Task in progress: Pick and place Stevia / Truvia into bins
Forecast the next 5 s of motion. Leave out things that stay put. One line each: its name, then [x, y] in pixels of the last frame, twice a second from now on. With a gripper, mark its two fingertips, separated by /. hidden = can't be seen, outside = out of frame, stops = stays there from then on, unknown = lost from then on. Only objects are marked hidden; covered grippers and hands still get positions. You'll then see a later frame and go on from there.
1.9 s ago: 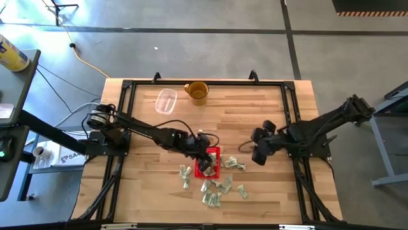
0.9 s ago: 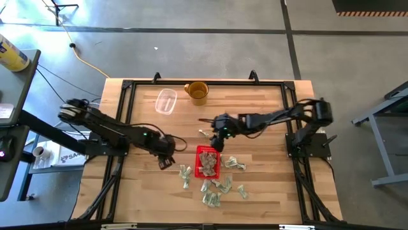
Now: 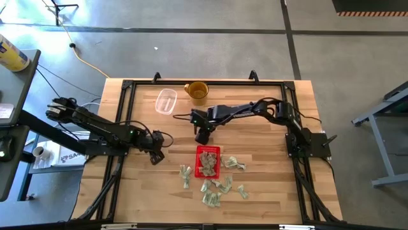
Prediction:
pale green sweetener packet: [182, 171] [182, 171] [182, 171] [182, 171] [182, 171] hidden hidden hidden hidden [192, 165] [211, 160]
robot's left gripper: [159, 147]/[162, 153] [169, 149]/[172, 153] [174, 146]/[178, 149] [175, 146]/[179, 148] [177, 161]/[180, 165] [173, 169]/[180, 171] [178, 166]/[183, 168] [182, 170]/[187, 172] [173, 164]/[173, 164] [193, 157]/[193, 157] [210, 156]/[212, 159]
robot's right gripper: [206, 131]/[208, 127] [212, 124]/[212, 124] [211, 149]/[211, 149] [202, 161]/[201, 160] [212, 153]/[211, 143] [227, 141]/[229, 130] [226, 141]/[229, 130] [229, 141]/[231, 131] [229, 141]/[231, 130] [241, 137]/[245, 126] [243, 143]/[247, 132]

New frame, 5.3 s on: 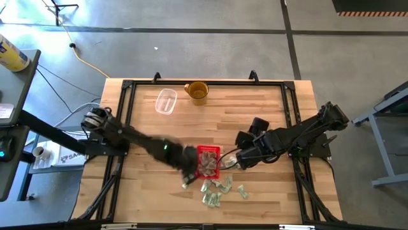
robot's left gripper: [189, 164]/[193, 171] [189, 170]/[194, 177] [188, 167]/[192, 172] [183, 162]/[183, 163] [209, 164]/[210, 167] [185, 172]/[189, 179] [188, 182]/[193, 189] [186, 182]/[193, 188] [179, 178]/[186, 185] [182, 180]/[189, 187] [186, 171]/[188, 174]
robot's right gripper: [243, 143]/[247, 132] [241, 137]/[246, 127] [243, 138]/[248, 127] [243, 136]/[247, 126] [242, 135]/[247, 124] [242, 134]/[248, 124] [243, 132]/[248, 122] [248, 130]/[252, 119] [248, 126]/[252, 115] [248, 121]/[252, 111] [248, 119]/[252, 109]

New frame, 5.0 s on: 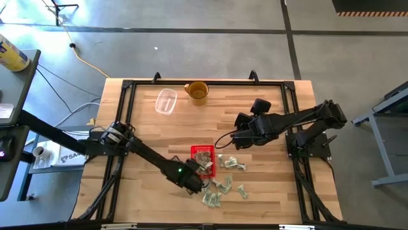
pale green sweetener packet: [240, 166] [240, 166] [240, 166] [240, 166] [240, 166] hidden [226, 164] [209, 157] [205, 158] stops
robot's left gripper: [186, 171]/[188, 174] [184, 158]/[184, 158] [207, 161]/[208, 163] [195, 160]/[198, 167] [190, 160]/[193, 167] [173, 154]/[177, 160] [172, 155]/[175, 161] [172, 151]/[174, 155] stops
robot's right gripper: [248, 119]/[252, 109] [247, 118]/[252, 108] [236, 141]/[237, 131] [245, 163]/[247, 153] [242, 170]/[244, 160] [242, 169]/[243, 162] [238, 159]/[238, 159] [209, 151]/[210, 149] [226, 159]/[227, 155] [236, 168]/[237, 158] [235, 167]/[235, 158]

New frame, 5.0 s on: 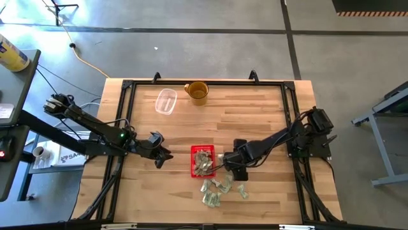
robot's right gripper: [235, 167]/[235, 158] [234, 162]/[234, 161] [231, 161]/[231, 161] [210, 157]/[210, 157] [206, 161]/[208, 156] [233, 167]/[234, 158] [231, 164]/[230, 155] [230, 162]/[227, 153] [232, 162]/[232, 160] [202, 157]/[202, 157] [208, 157]/[210, 150]

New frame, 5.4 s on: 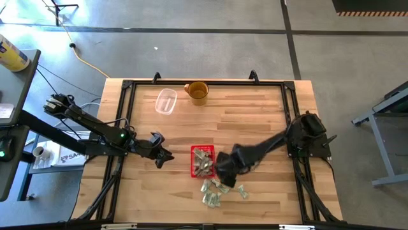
robot's right gripper: [228, 171]/[231, 163] [222, 166]/[227, 159] [218, 158]/[223, 152] [220, 165]/[225, 159] [231, 166]/[231, 165] [211, 149]/[211, 149] [199, 159]/[202, 155] [203, 159]/[204, 158] [199, 157]/[199, 156] [199, 157]/[199, 157] [203, 152]/[203, 151]

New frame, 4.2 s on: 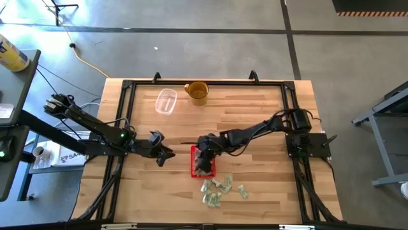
robot's right gripper: [198, 157]/[198, 157] [192, 156]/[192, 156] [219, 161]/[219, 159] [238, 192]/[242, 186] [242, 194]/[247, 186] [237, 184]/[237, 183] [209, 157]/[210, 156] [201, 172]/[201, 170] [203, 162]/[204, 160] [205, 160]/[205, 159] [207, 157]/[208, 154]

